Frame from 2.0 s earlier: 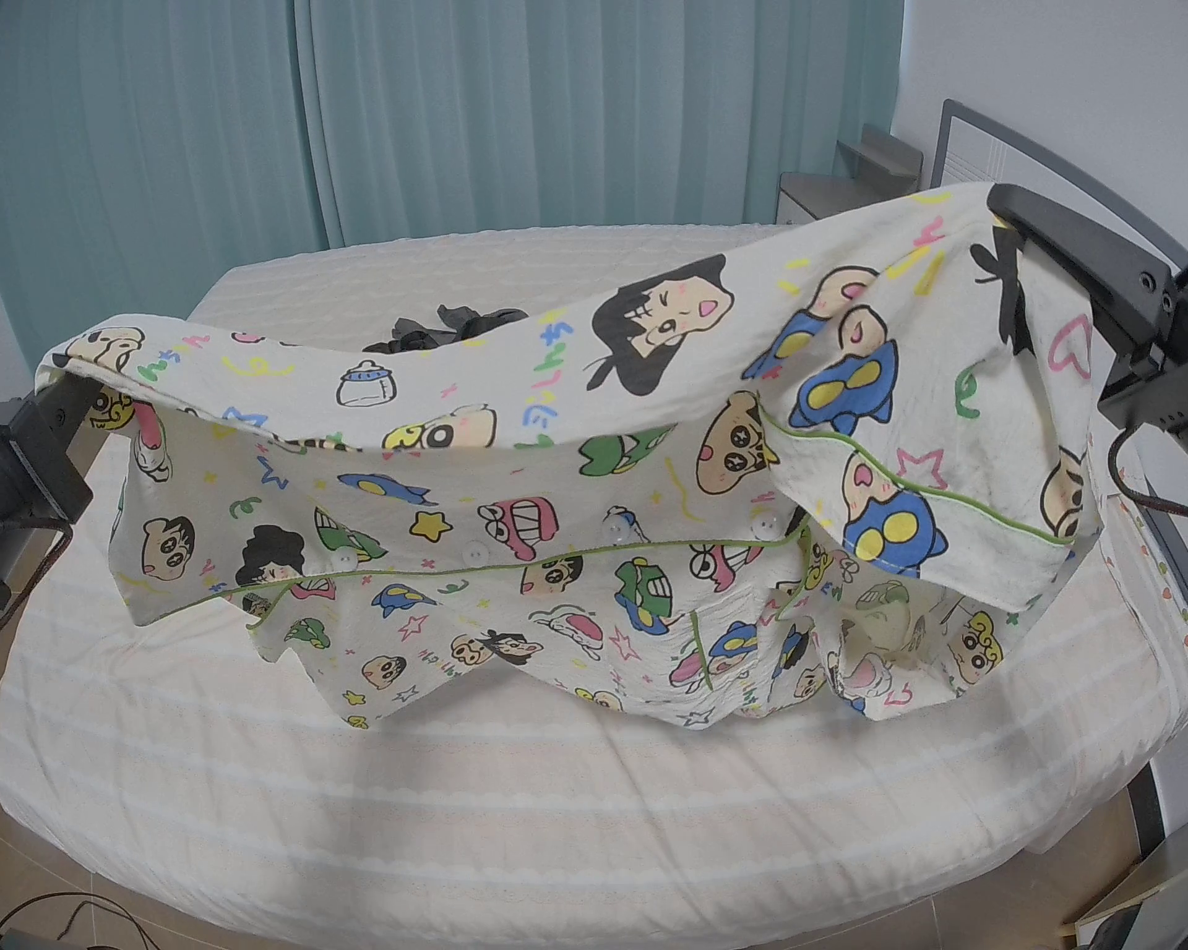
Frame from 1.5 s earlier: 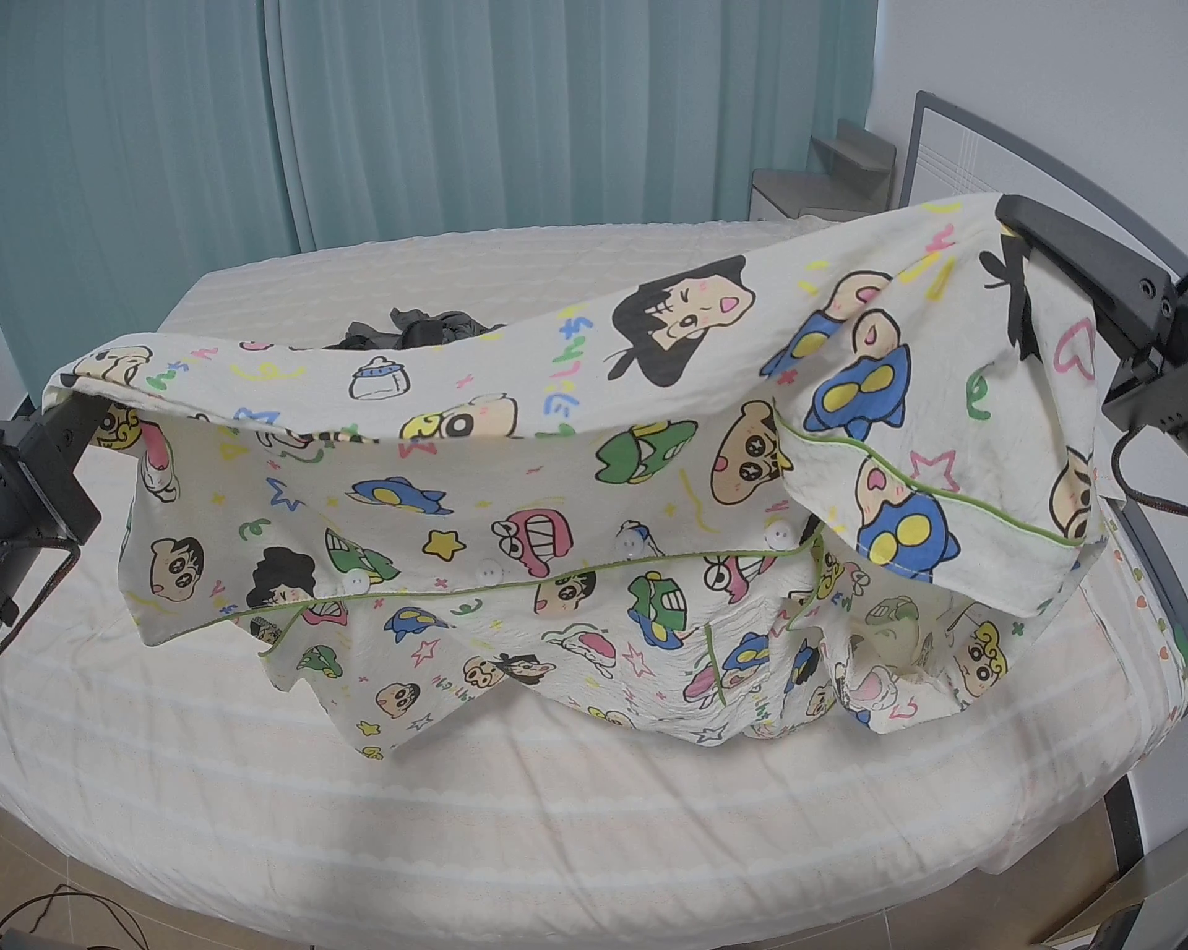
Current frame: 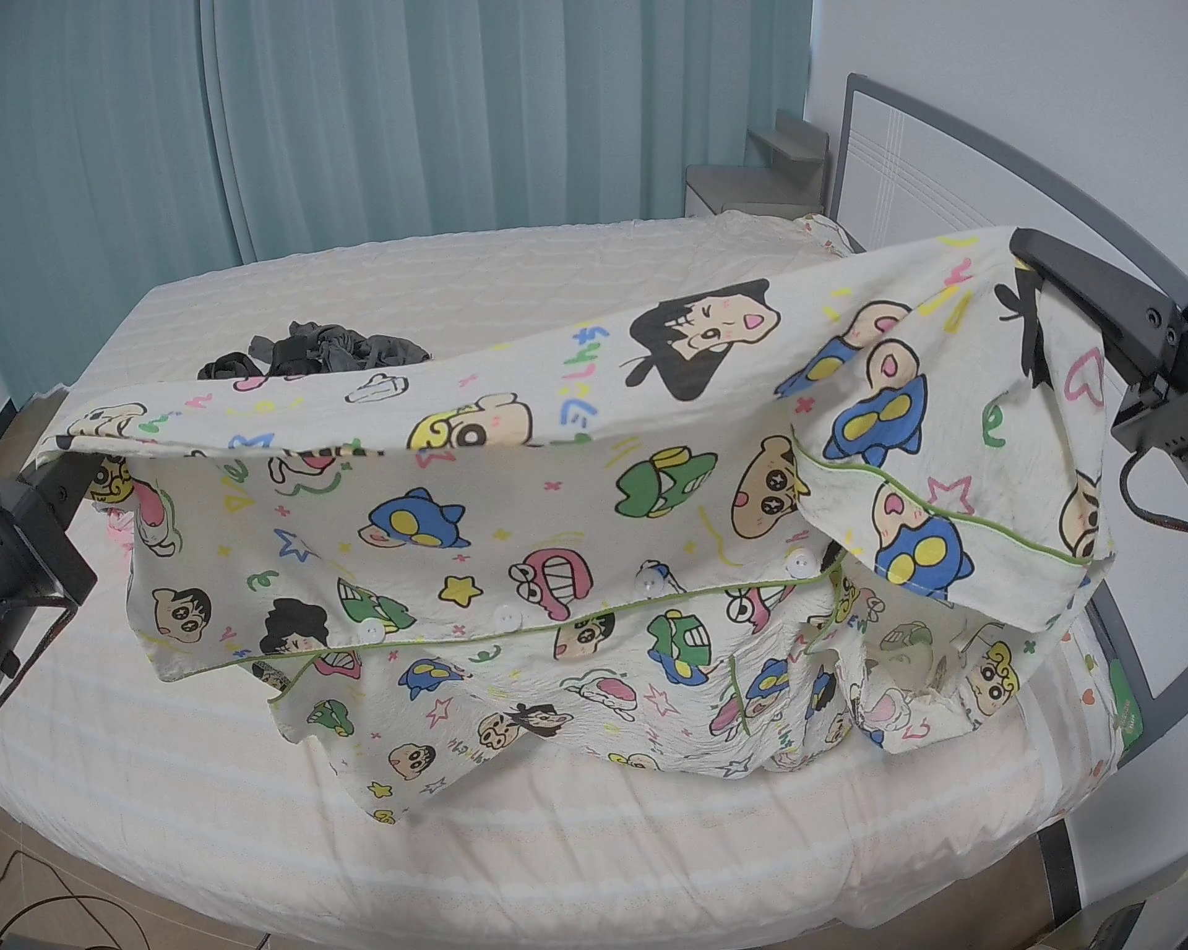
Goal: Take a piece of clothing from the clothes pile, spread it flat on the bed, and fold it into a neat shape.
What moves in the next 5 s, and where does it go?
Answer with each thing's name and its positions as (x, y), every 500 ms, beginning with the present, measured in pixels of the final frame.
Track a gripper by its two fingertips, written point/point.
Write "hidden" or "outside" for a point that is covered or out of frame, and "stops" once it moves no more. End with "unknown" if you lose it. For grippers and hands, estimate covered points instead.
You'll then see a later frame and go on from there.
cartoon-print white pajama shirt: (631, 523) (639, 515) (641, 555) (628, 598) (615, 641) (627, 672) (646, 700) (665, 727) (666, 735) (662, 730) (659, 725)
robot's left gripper: (99, 407)/(103, 407) (89, 421)/(92, 421) (80, 507)/(83, 508) (129, 604)/(133, 605) (145, 527)/(148, 528) (218, 514)/(223, 514) (305, 478)/(309, 479) (373, 522)/(378, 523) (405, 553)/(409, 553) (419, 522)/(422, 521) (409, 529)/(426, 526)
robot's right gripper: (1029, 216)/(1027, 222) (1057, 232)/(1054, 237) (1100, 287)/(1097, 291) (1008, 447)/(1008, 450) (956, 418)/(956, 420) (925, 422)/(926, 424) (909, 428)/(910, 430) (882, 462)/(884, 464) (858, 476)/(859, 478) (833, 490)/(834, 492) (816, 496)/(826, 506)

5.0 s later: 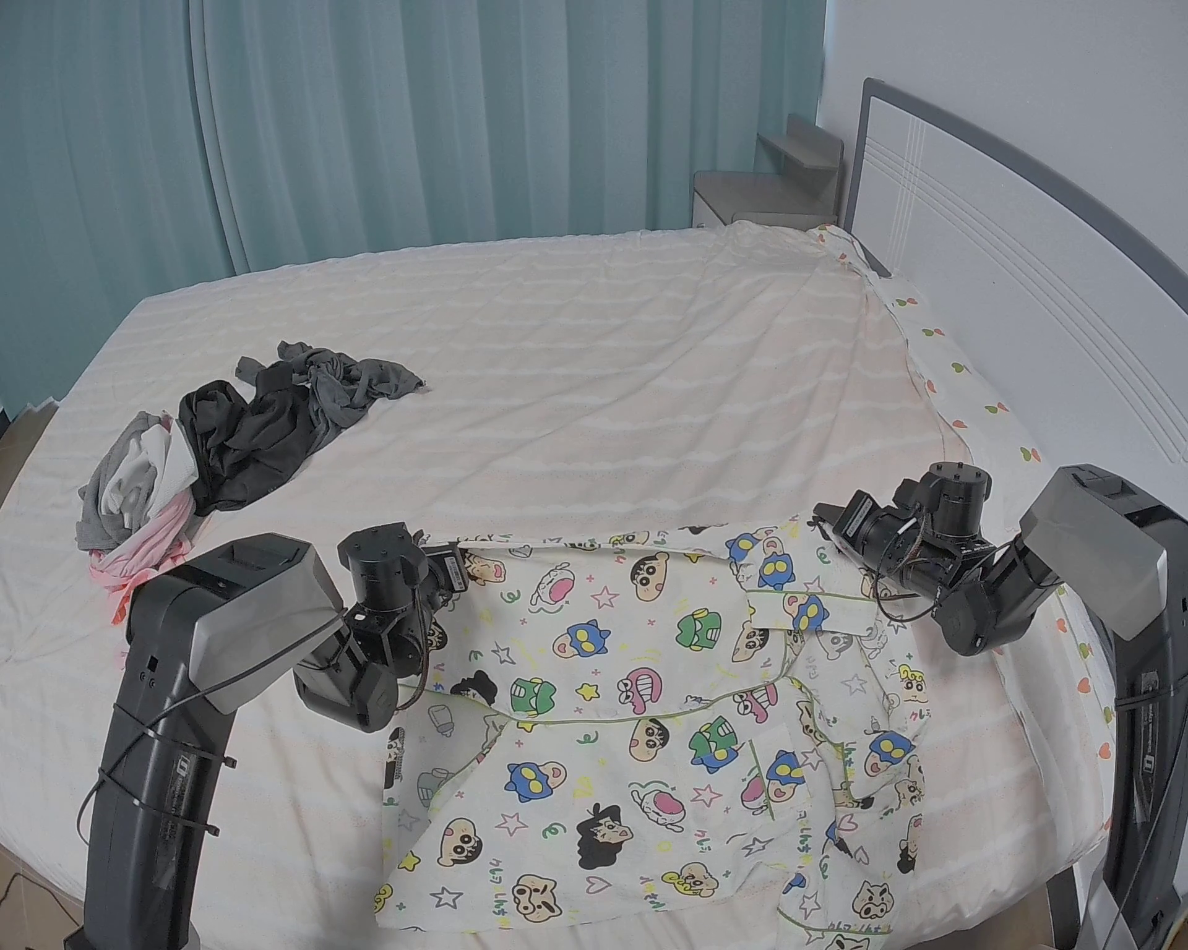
robot's left gripper: (413, 530)/(425, 528) (344, 509)/(416, 488) (297, 506)/(367, 482) (255, 537)/(321, 507) (285, 642)/(318, 575) (315, 708)/(323, 634) (318, 732)/(326, 656) stops
robot's right gripper: (817, 498)/(823, 505) (864, 459)/(894, 507) (899, 439)/(923, 496) (898, 464)/(920, 531) (897, 512)/(923, 586) (808, 558)/(850, 626) (791, 551)/(828, 620) (811, 496)/(846, 560) (789, 414)/(830, 473) (810, 468)/(860, 518) (788, 511)/(844, 554)

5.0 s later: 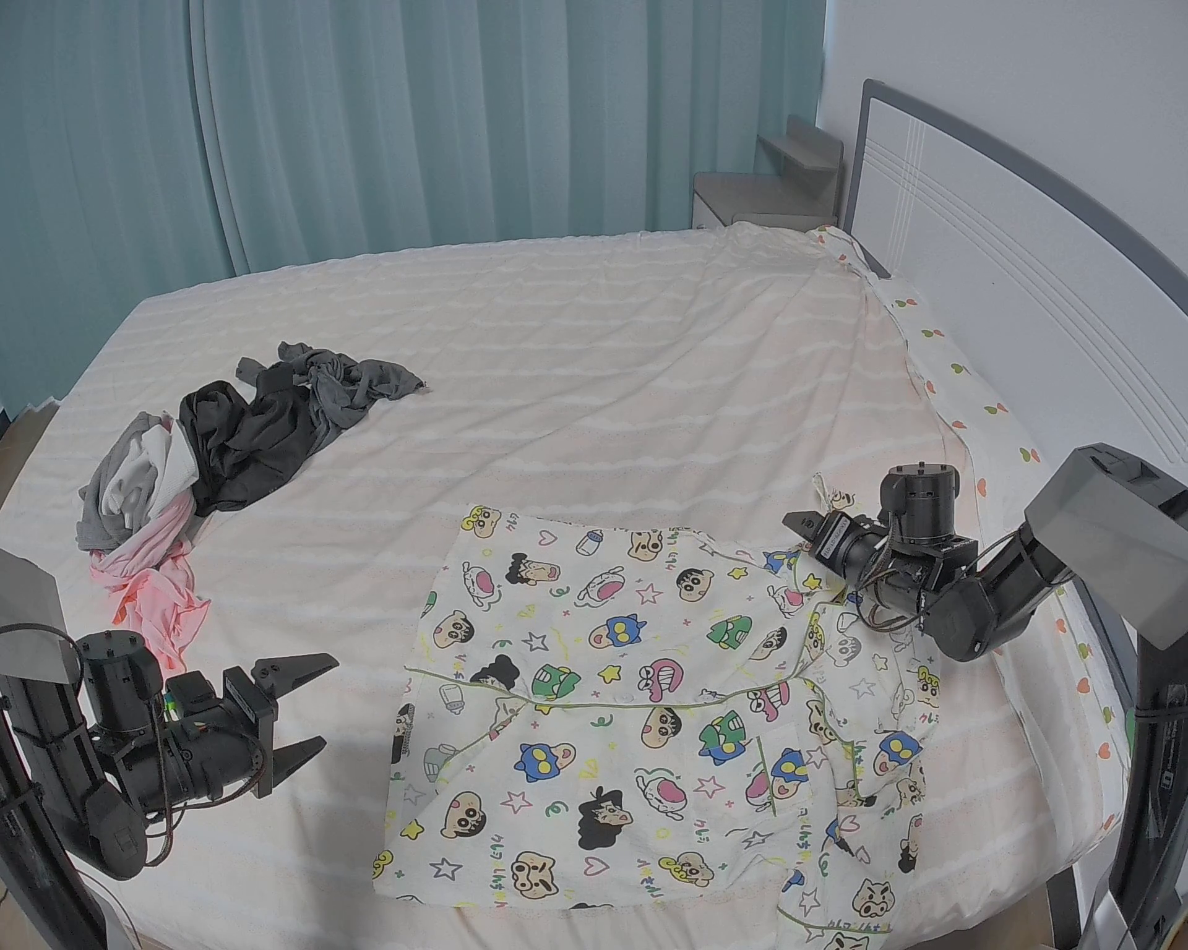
robot's left gripper: (317, 735)/(326, 660) (317, 736)/(326, 661) (317, 737)/(326, 661) (318, 740)/(328, 665) (319, 741)/(328, 666) (320, 742)/(329, 667) (320, 743)/(330, 668) (320, 743)/(330, 669) (320, 744)/(330, 669) (320, 742)/(330, 668) (353, 750)/(382, 685)
robot's right gripper: (786, 512)/(843, 553) (803, 545)/(805, 547) (799, 454)/(801, 455) (778, 414)/(784, 418) (773, 378)/(831, 419) (817, 430)/(874, 462) (817, 458)/(875, 485) (860, 475)/(863, 476) (883, 435)/(886, 437) (891, 464)/(908, 475) (954, 501)/(1001, 558)

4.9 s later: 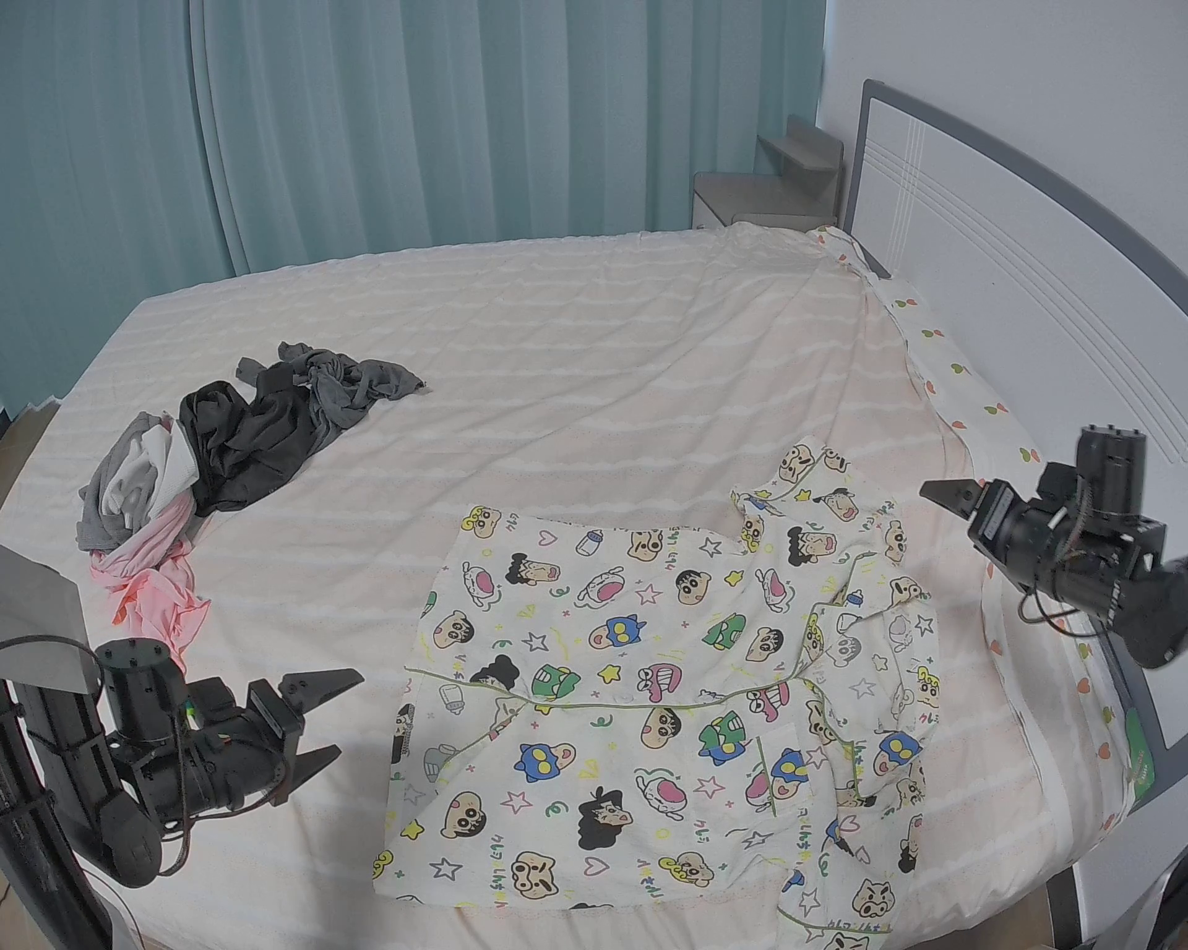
robot's left gripper: (338, 747)/(359, 679) (413, 770)/(470, 720) (429, 767)/(493, 718) (426, 775)/(495, 727) (422, 786)/(492, 737) (430, 780)/(501, 724) (428, 782)/(495, 721) (423, 783)/(492, 726) (445, 772)/(471, 752) (451, 768)/(455, 765) (422, 718)/(427, 716)
robot's right gripper: (932, 487)/(983, 541) (1003, 522)/(1034, 586) (1025, 512)/(1047, 577) stops

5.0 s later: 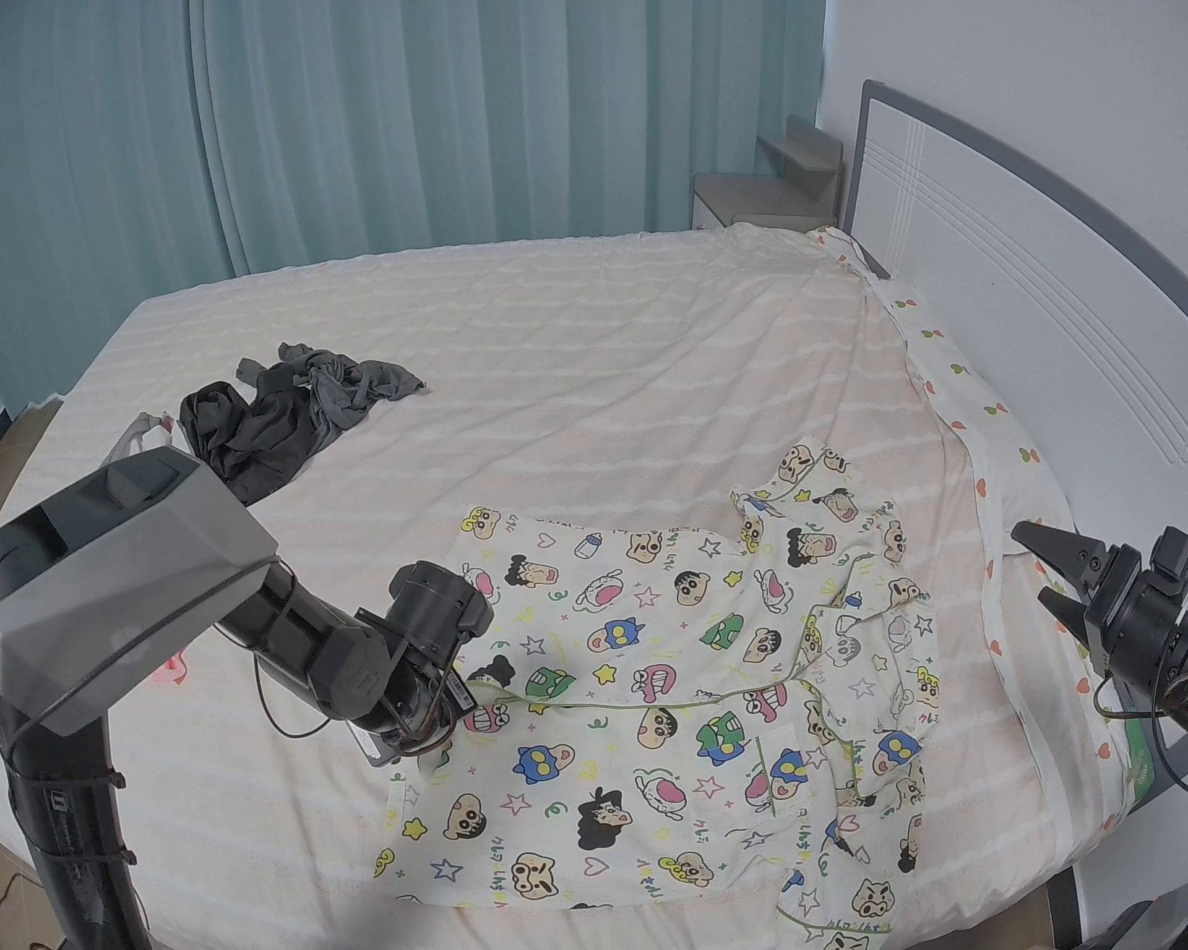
cartoon-print white pajama shirt: (668, 699) (665, 694) (665, 693) (665, 692) (665, 692) (665, 692) (665, 692) (666, 692) (671, 691) (682, 687) (691, 683)
robot's left gripper: (422, 718)/(427, 716) (396, 670)/(400, 668) (400, 659)/(406, 656) (367, 675)/(447, 630) (363, 767)/(427, 699) (358, 855)/(395, 792) (360, 872)/(396, 810) stops
robot's right gripper: (1022, 519)/(1045, 583) (1022, 517)/(1045, 581) (1023, 517)/(1046, 581) (1013, 544)/(1042, 602) (963, 598)/(1004, 641) (932, 612)/(976, 639) (897, 630)/(941, 652) (912, 640)/(916, 643) (944, 614)/(946, 616) (968, 599)/(970, 600) (980, 590)/(982, 592)

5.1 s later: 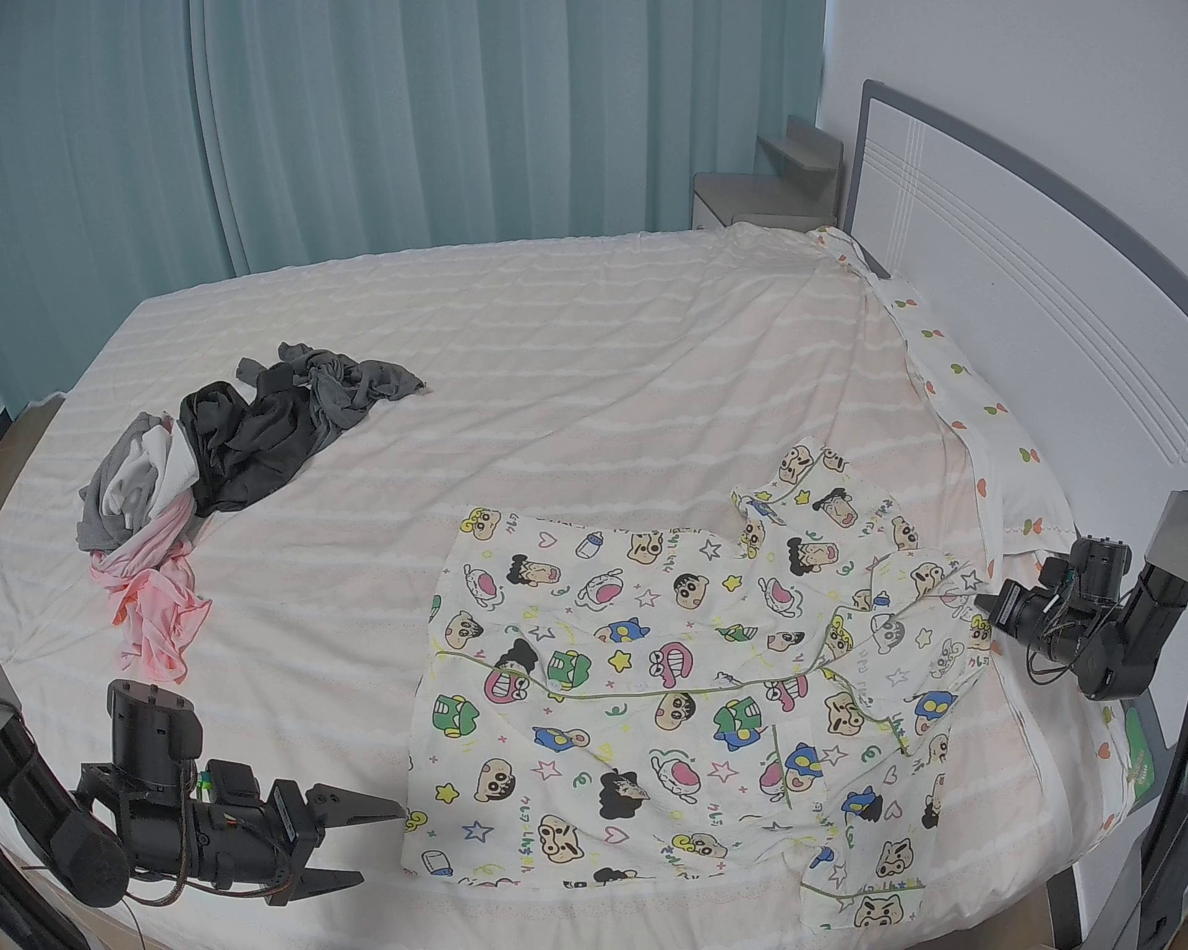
cartoon-print white pajama shirt: (692, 683) (692, 683) (687, 629) (682, 592) stops
robot's right gripper: (979, 591)/(982, 592) (968, 579)/(1010, 607) (940, 673)/(978, 689) (878, 705)/(916, 721) (877, 701)/(918, 716) (856, 715)/(902, 729) (848, 725)/(898, 739) (872, 730)/(876, 731) (908, 742)/(910, 743) (930, 764)/(932, 764) (943, 756)/(983, 758)

